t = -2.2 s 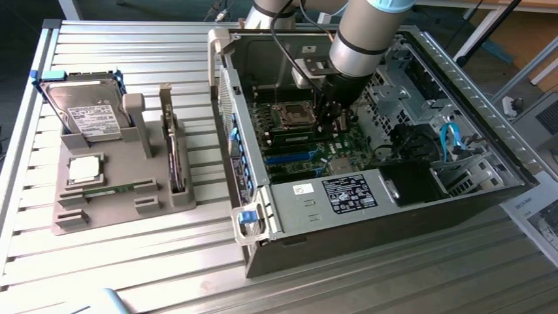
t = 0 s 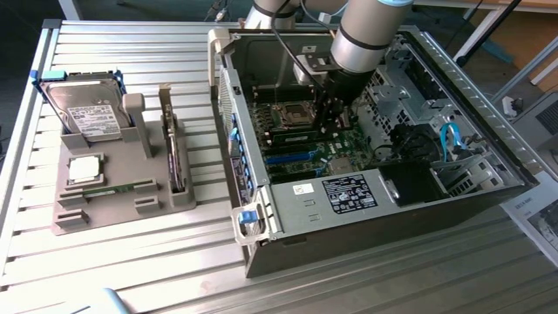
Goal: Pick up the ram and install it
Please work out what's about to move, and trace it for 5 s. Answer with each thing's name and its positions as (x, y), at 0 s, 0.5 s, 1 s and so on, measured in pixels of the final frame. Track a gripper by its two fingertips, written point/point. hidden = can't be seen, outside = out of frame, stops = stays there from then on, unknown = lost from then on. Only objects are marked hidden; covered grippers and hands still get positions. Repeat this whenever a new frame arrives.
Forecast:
gripper: (315, 170)/(316, 179) (316, 165)/(318, 175) (318, 160)/(320, 169) (320, 155)/(322, 165) (321, 152)/(323, 161) (323, 149)/(324, 158) (324, 145)/(326, 154) (325, 142)/(327, 151) (326, 139)/(328, 149) stops

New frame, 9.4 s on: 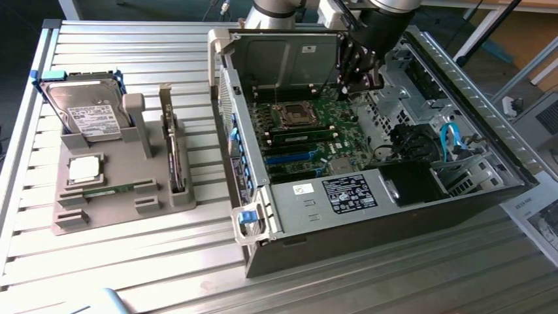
gripper: (331, 139)/(331, 139) (343, 139)/(343, 139) (344, 140)/(344, 140) (341, 146)/(341, 147) (340, 151)/(340, 151) (339, 155)/(339, 155) (337, 160)/(337, 160) (336, 164)/(336, 164) (335, 167)/(335, 167) stops

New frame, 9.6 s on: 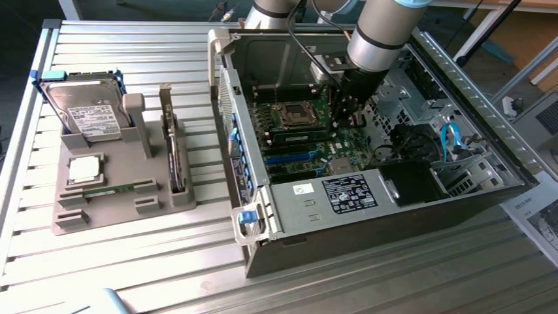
gripper: (331, 175)/(331, 175) (332, 173)/(332, 173) (332, 170)/(332, 170) (331, 170)/(331, 170) (324, 170)/(324, 171) (312, 171)/(312, 171) (301, 171)/(301, 171) stops

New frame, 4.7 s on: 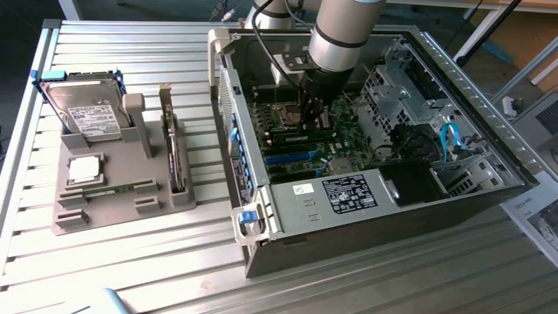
gripper: (297, 173)/(297, 173) (297, 173)/(297, 173) (297, 173)/(297, 174) (297, 174)/(297, 174) (297, 174)/(297, 174) (298, 172)/(298, 172) (298, 169)/(298, 169) (297, 169)/(297, 169) (288, 169)/(288, 169) (280, 168)/(280, 169) (274, 168)/(274, 168)

